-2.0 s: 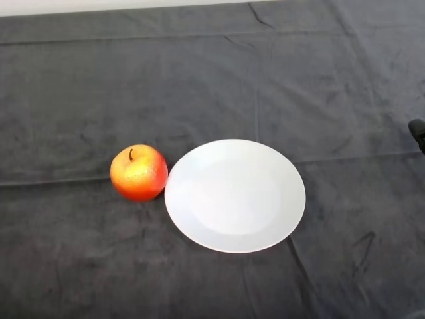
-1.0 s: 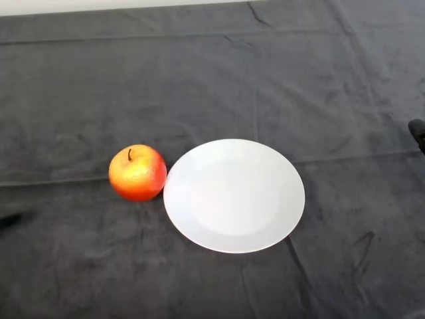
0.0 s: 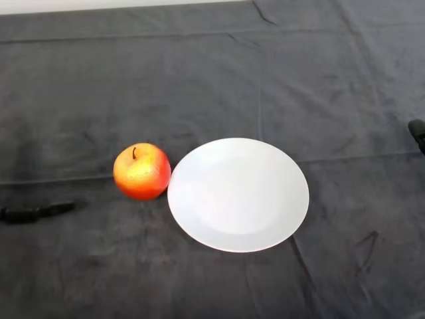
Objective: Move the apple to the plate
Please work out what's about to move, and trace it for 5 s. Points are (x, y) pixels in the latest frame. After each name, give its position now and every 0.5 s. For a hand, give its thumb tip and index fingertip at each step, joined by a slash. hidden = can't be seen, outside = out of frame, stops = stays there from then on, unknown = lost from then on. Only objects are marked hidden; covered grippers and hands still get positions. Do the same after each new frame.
red and yellow apple: (139, 173) (139, 173) (139, 173) (139, 173) (139, 173) (139, 173) (136, 184) (137, 181) (173, 166) (209, 189) (223, 202)
left robot hand: (73, 206)/(0, 63) (125, 163)/(29, 0) (145, 203)/(76, 50) (161, 221)/(109, 74) (158, 241)/(118, 108) (156, 252)/(120, 125) (158, 215)/(157, 149) (159, 213)/(158, 146) (191, 202)/(197, 130) (221, 228)/(239, 158) (230, 242)/(256, 173)

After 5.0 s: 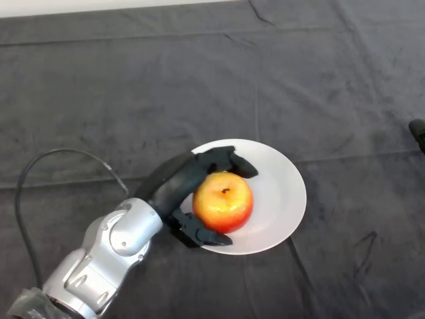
left robot hand: (230, 242)/(256, 173) (232, 245)/(252, 131) (221, 247)/(240, 120) (189, 215)/(168, 77) (152, 187)/(86, 50) (81, 193)/(0, 63) (5, 185)/(0, 73) outside outside outside outside

